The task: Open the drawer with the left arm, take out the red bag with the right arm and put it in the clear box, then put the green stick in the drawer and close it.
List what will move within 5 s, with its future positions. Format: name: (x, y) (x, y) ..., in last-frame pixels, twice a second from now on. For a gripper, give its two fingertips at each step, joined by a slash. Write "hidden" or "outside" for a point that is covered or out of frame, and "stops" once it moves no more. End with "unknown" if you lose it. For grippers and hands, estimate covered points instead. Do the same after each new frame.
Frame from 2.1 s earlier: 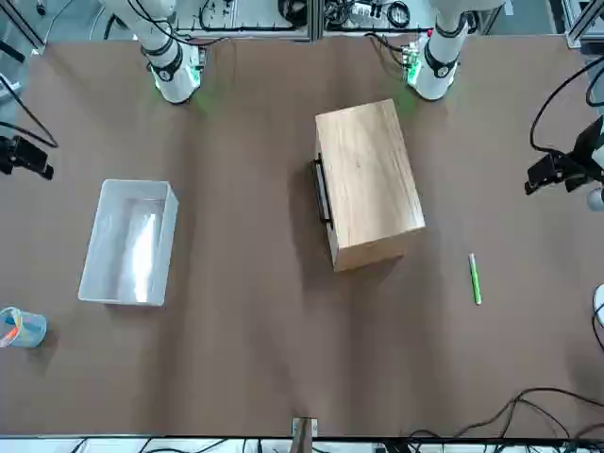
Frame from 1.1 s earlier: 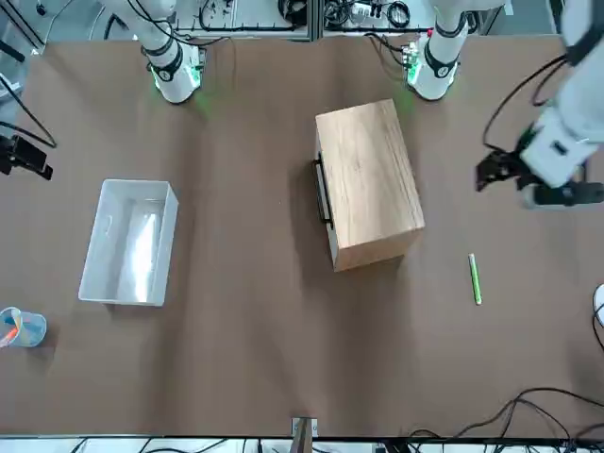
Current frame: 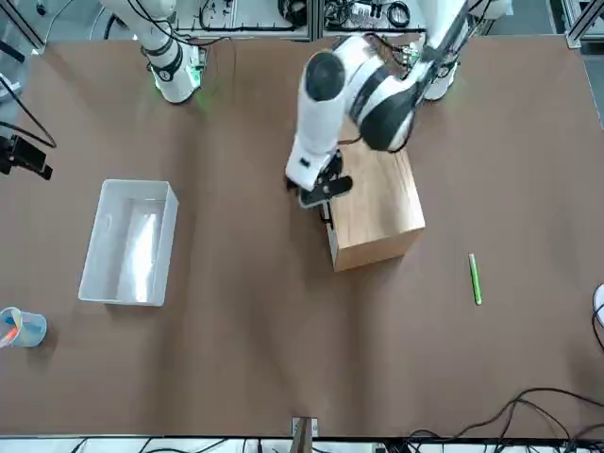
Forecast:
wooden drawer with black handle: (361, 187) (361, 187) (361, 187) (361, 187) (358, 187) (341, 190) (327, 193) (320, 195) (316, 198) (319, 197) (322, 195)
red bag: hidden hidden hidden hidden hidden (322, 183) (311, 184) (305, 186) (299, 191) (301, 190) hidden
left gripper: (51, 170)/(48, 179) (51, 170)/(48, 179) (43, 169)/(40, 179) (36, 169)/(33, 178) (35, 169)/(31, 178) (35, 169)/(32, 179) (39, 170)/(35, 180) stops
right gripper: (293, 192)/(290, 182) (307, 205)/(304, 195) (312, 199)/(310, 190) (317, 196)/(315, 188) (316, 202)/(313, 194) (298, 200)/(296, 192) (283, 200)/(280, 192) (275, 202)/(272, 195) (265, 207)/(262, 199) (253, 209)/(246, 199) (267, 209)/(261, 199)

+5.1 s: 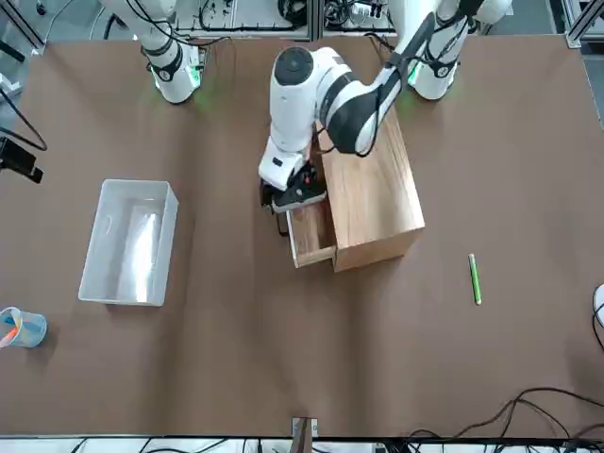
green stick: (475, 279) (475, 279) (475, 279) (475, 279) (475, 279) (475, 279) (477, 279) (487, 276) (497, 263) (476, 235) (438, 219)
left gripper: (42, 173)/(39, 182) (42, 173)/(39, 182) (46, 175)/(43, 184) (93, 191)/(91, 205) (163, 197)/(160, 212) (232, 190)/(226, 201) (282, 180)/(275, 186) (305, 178)/(297, 182) (307, 192)/(296, 195) stops
right gripper: (270, 209)/(264, 199) (326, 229)/(321, 219) (392, 243)/(387, 233) (444, 253)/(440, 243) (464, 264)/(463, 256) (469, 275)/(474, 271) (474, 278)/(480, 277) (484, 275)/(489, 274) (494, 264)/(500, 262) (473, 234)/(478, 232) (434, 217)/(440, 215)

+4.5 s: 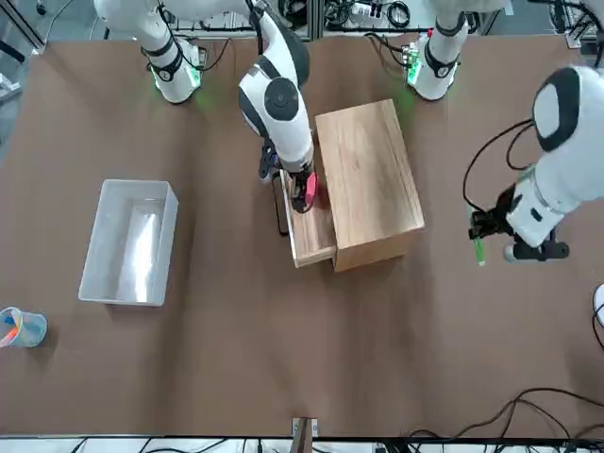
red bag: (307, 187) (308, 188) (307, 188) (303, 187) (300, 187) (264, 185) (183, 217) (127, 239) (129, 256) (139, 269) hidden
green stick: (476, 235) (438, 219) (410, 212) (387, 209) (365, 207) (347, 209) (314, 204) (302, 208) (296, 211) stops
left gripper: (308, 192)/(296, 195) (310, 193)/(299, 196) (310, 193)/(299, 195) (308, 192)/(298, 194) (307, 191)/(297, 193) (269, 191)/(261, 195) (189, 221)/(184, 232) (135, 239)/(131, 250) (135, 251)/(133, 260) (147, 259)/(145, 267) (197, 252)/(194, 260)
right gripper: (473, 234)/(478, 232) (434, 217)/(440, 215) (406, 208)/(411, 206) (383, 206)/(389, 204) (361, 204)/(367, 202) (342, 206)/(348, 204) (311, 201)/(317, 199) (300, 200)/(308, 198) (323, 201)/(333, 198) (383, 200)/(390, 195) (453, 191)/(454, 182)

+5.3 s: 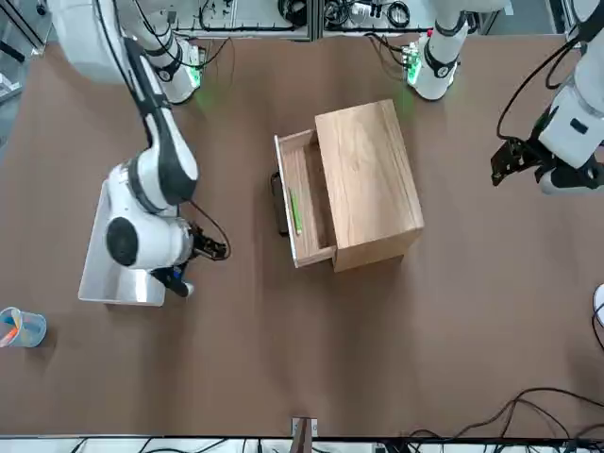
wooden drawer with black handle: (323, 194) (323, 194) (323, 194) (324, 194) (335, 192) (348, 189) (361, 187) stops
left gripper: (226, 247)/(224, 256) (248, 238)/(244, 247) (256, 237)/(252, 246) (279, 228)/(276, 236) (295, 220)/(292, 228) (309, 213)/(305, 220) (322, 207)/(318, 214) stops

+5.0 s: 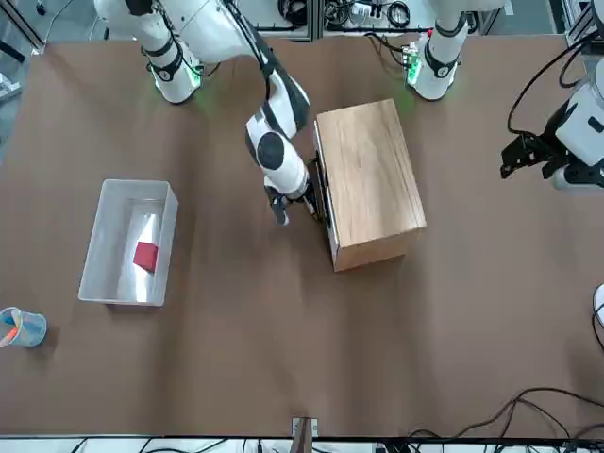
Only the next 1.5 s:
left gripper: (320, 210)/(315, 216) (281, 236)/(274, 244) (211, 248)/(206, 259) (152, 248)/(148, 259)

